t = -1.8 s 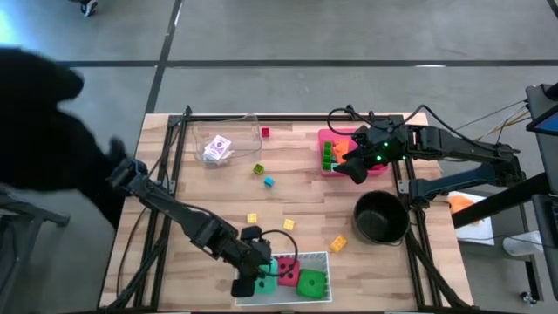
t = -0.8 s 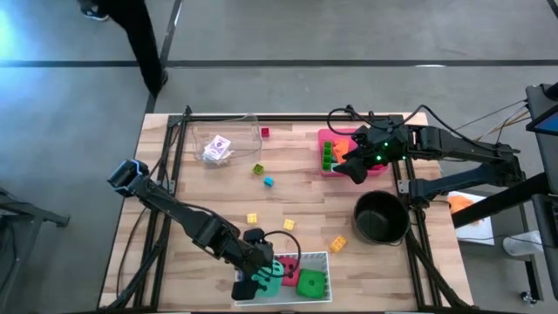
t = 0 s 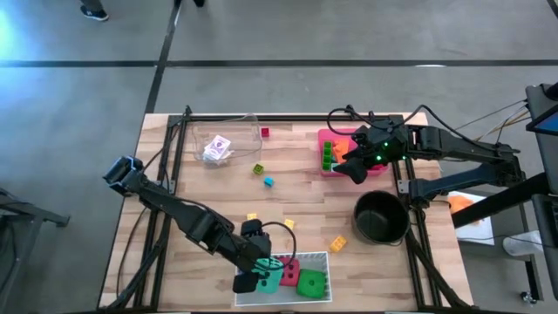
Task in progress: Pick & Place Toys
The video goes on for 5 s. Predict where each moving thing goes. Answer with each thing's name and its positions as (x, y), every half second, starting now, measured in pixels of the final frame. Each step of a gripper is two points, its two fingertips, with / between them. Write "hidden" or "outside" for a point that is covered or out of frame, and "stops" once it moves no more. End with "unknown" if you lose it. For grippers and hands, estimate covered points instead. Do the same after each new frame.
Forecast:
robot's left gripper: (269, 251)/(267, 278) (270, 252)/(267, 273) (263, 269)/(263, 270) (265, 270)/(265, 271) (267, 256)/(267, 261) (255, 204)/(262, 220) (246, 207)/(248, 225) (248, 213)/(248, 230) (251, 209)/(251, 226) (254, 209)/(255, 226) (253, 214)/(253, 221)
robot's right gripper: (334, 170)/(342, 159) (334, 170)/(342, 159) (334, 170)/(342, 159) (334, 170)/(342, 159) (334, 170)/(342, 159) (334, 170)/(342, 159) (334, 170)/(342, 159) (334, 170)/(342, 159) (331, 168)/(339, 157) (322, 167)/(329, 157) (319, 163)/(326, 153)

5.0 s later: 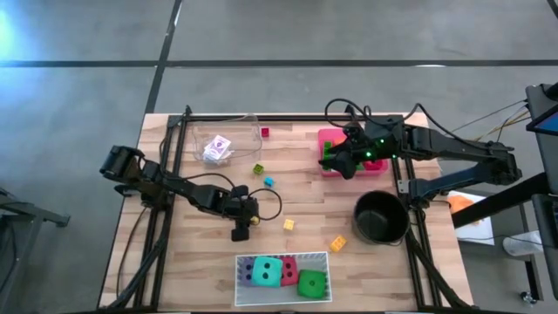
yellow toy block: (254, 220) (256, 206) (259, 191) (266, 170) (271, 155) (275, 154) (275, 154) (275, 153) (275, 152) (283, 148) (314, 153)
robot's left gripper: (253, 214)/(253, 221) (257, 214)/(258, 221) (259, 191)/(261, 196) (267, 173)/(268, 175) (277, 156)/(276, 157) (279, 154)/(278, 155) (279, 154)/(278, 154) (279, 156)/(277, 156) (280, 157)/(276, 158) (281, 163)/(273, 175) (274, 172)/(270, 188)
robot's right gripper: (319, 163)/(326, 153) (315, 162)/(323, 152) (301, 168)/(307, 156) (292, 181)/(288, 165) (281, 167)/(287, 141) (274, 171)/(279, 145) (272, 168)/(277, 145) (273, 159)/(275, 148) (273, 157)/(275, 147) (278, 159)/(280, 149) (313, 137)/(316, 129)

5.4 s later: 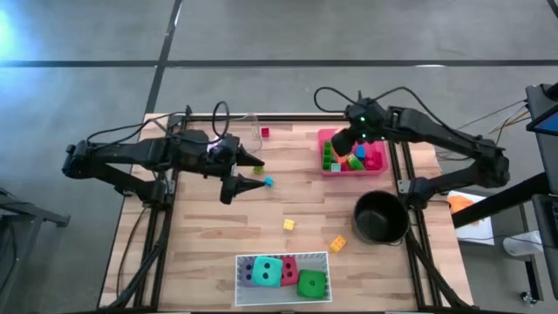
yellow toy block: (343, 158) hidden hidden (361, 160) (361, 160) (360, 161) (361, 162) hidden hidden hidden hidden
robot's left gripper: (265, 164)/(265, 184) (265, 167)/(266, 185) (265, 167)/(266, 185) (264, 168)/(266, 185) (264, 168)/(266, 185) (264, 168)/(266, 185) (262, 170)/(266, 185) (272, 184)/(275, 204) (285, 199)/(285, 216) (290, 217)/(286, 230) (290, 218)/(284, 237)
robot's right gripper: (335, 136)/(341, 133) (354, 154)/(360, 152) (358, 161)/(365, 160) (357, 163)/(363, 161) (357, 162)/(363, 161) (352, 164)/(364, 160) (349, 163)/(364, 158) (341, 176)/(352, 168) (335, 176)/(337, 167) (339, 178)/(336, 167) (339, 179)/(335, 168)

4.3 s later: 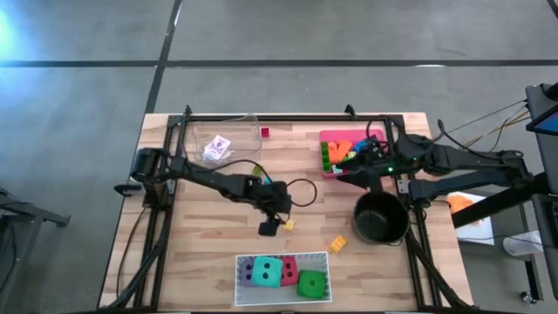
robot's left gripper: (288, 210)/(285, 224) (289, 220)/(284, 236) (291, 215)/(285, 236) (289, 215)/(284, 236) (286, 221)/(284, 231) (288, 226)/(288, 228) (288, 227)/(288, 227) (288, 226)/(288, 227) (288, 225)/(288, 228) (276, 207)/(279, 220) (278, 200)/(281, 214)
robot's right gripper: (337, 178)/(336, 168) (339, 177)/(335, 166) (339, 180)/(335, 169) (339, 180)/(335, 169) (339, 180)/(335, 168) (339, 180)/(335, 168) (339, 180)/(335, 168) (337, 177)/(337, 170) (346, 183)/(355, 174) (369, 195)/(380, 182) (372, 203)/(380, 187)

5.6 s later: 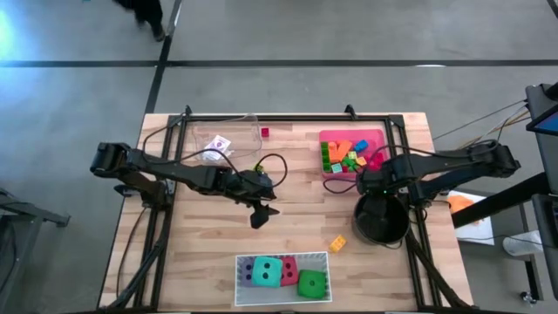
black bucket: (380, 218) (362, 213) (345, 207) (337, 205) (335, 204) (334, 204) (334, 204) (334, 204) (331, 205) stops
robot's right gripper: (374, 202)/(378, 193) (373, 194)/(373, 194) (353, 188)/(353, 188) (346, 190)/(346, 190) (345, 189)/(345, 187) (343, 193)/(350, 183) (360, 184)/(371, 176) (370, 190)/(383, 183) (372, 192)/(383, 187) (370, 192)/(379, 188) (368, 185)/(379, 187)

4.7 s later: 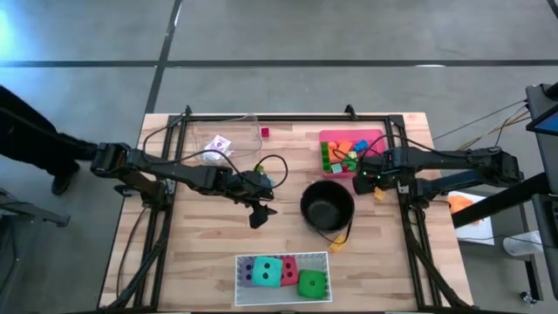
robot's right gripper: (369, 191)/(379, 189) (368, 180)/(378, 185) (369, 192)/(380, 194) (371, 196)/(381, 194) (370, 197)/(385, 195) (370, 197)/(386, 194) (369, 198)/(385, 195) (370, 201)/(383, 199) (374, 203)/(381, 202) (372, 199)/(379, 199) (370, 182)/(376, 182)

